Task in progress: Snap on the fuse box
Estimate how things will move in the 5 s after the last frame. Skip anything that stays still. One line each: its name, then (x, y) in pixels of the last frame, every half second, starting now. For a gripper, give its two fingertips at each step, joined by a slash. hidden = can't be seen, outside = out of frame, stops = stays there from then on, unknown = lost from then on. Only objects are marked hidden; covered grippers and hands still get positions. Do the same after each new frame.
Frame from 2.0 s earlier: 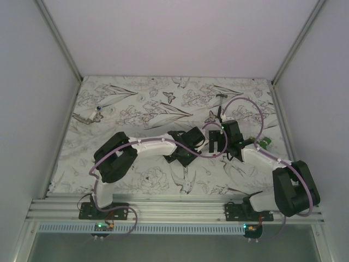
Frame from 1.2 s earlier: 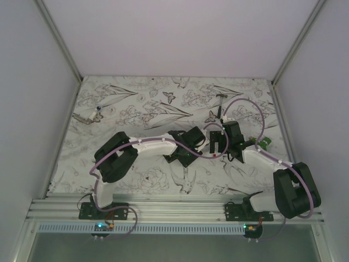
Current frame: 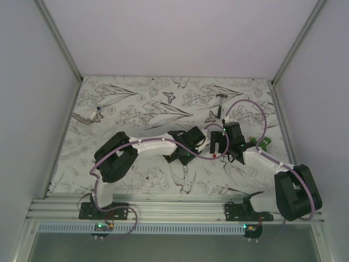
robot's left gripper: (185, 161)/(188, 164) (186, 161)/(188, 164) (193, 161)/(195, 164) (185, 151)/(187, 154) (168, 143)/(171, 144) (166, 140)/(169, 140) (170, 139)/(173, 139) (170, 139)/(173, 138) (164, 137)/(174, 137) (167, 138)/(174, 144) (172, 143)/(174, 147)
robot's right gripper: (209, 148)/(227, 148) (209, 148)/(226, 148) (194, 145)/(209, 144) (189, 141)/(203, 138) (182, 143)/(194, 139) (171, 148)/(180, 141) (168, 144)/(173, 139) (171, 141)/(171, 141) (176, 140)/(176, 140) (177, 142)/(177, 142) (176, 150)/(176, 150)

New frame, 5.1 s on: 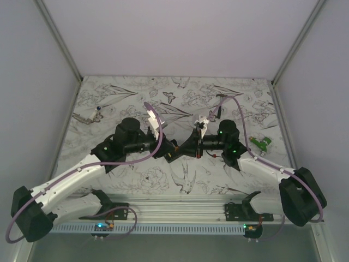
black fuse box: (172, 151) (172, 151) (172, 151) (172, 151) (172, 151) (172, 151) (167, 153) (164, 155) stops
robot's left gripper: (172, 144)/(175, 148) (176, 148)/(177, 150) (176, 149)/(177, 150) (170, 136)/(170, 136) (160, 136)/(160, 136) (148, 145)/(149, 145) (150, 151)/(151, 151) (154, 155)/(154, 155) (157, 157)/(158, 157) (161, 157)/(161, 157) (161, 156)/(161, 156)
robot's right gripper: (176, 151)/(176, 151) (176, 153)/(176, 153) (177, 153)/(177, 150) (188, 143)/(194, 139) (193, 145)/(200, 143) (187, 144)/(192, 143) (176, 152)/(179, 151) (172, 157)/(175, 156) (180, 152)/(187, 149) (191, 153)/(208, 147) (193, 152)/(210, 146)

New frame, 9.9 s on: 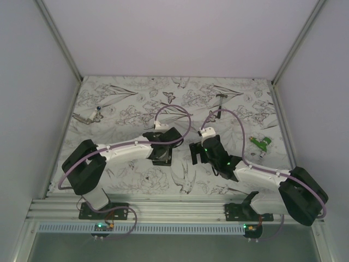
black fuse box: (162, 156) (162, 156) (162, 156) (159, 158) (158, 159) stops
robot's left gripper: (160, 158)/(161, 158) (160, 158)/(161, 158) (160, 159)/(161, 159) (157, 160)/(157, 160) (156, 161)/(157, 161) (153, 163)/(156, 163) stops

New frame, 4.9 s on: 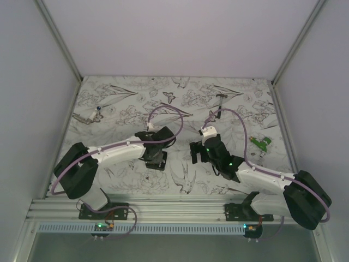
black fuse box: (156, 160) (156, 159) (155, 157) (155, 157) (155, 157) (157, 156) (162, 154) stops
small orange fuse: hidden hidden hidden hidden (155, 157) (157, 156) (162, 154) (164, 153) hidden hidden hidden
robot's left gripper: (154, 162)/(154, 162) (154, 162)/(154, 162) (152, 159)/(153, 159) (152, 159)/(154, 159) (148, 152)/(152, 151) (143, 161)/(144, 161) (156, 162)/(157, 162) (152, 162)/(155, 160) (156, 160)/(158, 158) stops
robot's right gripper: (191, 152)/(208, 146) (191, 152)/(208, 146) (191, 152)/(208, 146) (191, 152)/(208, 146) (190, 153)/(206, 147) (185, 157)/(201, 150) (177, 152)/(187, 146) (168, 151)/(169, 151) (165, 156)/(166, 155) (163, 156)/(164, 156) (163, 157)/(163, 157)

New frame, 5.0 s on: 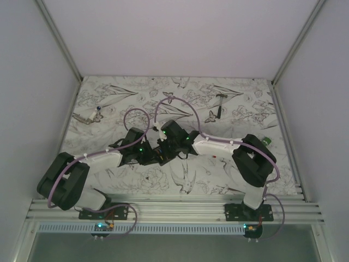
robot's left gripper: (157, 161)/(159, 160) (157, 161)/(159, 160) (157, 161)/(159, 160) (157, 161)/(159, 160) (157, 161)/(159, 160) (157, 161)/(159, 160) (156, 159)/(159, 158) (151, 161)/(154, 159) (151, 160)/(153, 158) stops
robot's right gripper: (163, 157)/(163, 157) (163, 154)/(166, 152) (163, 156)/(165, 154) (164, 156)/(164, 156) (164, 155)/(164, 155) (164, 155)/(164, 155) (164, 155)/(164, 155) (165, 155)/(165, 155) (164, 154)/(164, 154) (166, 155)/(167, 154) (170, 158)/(172, 157)

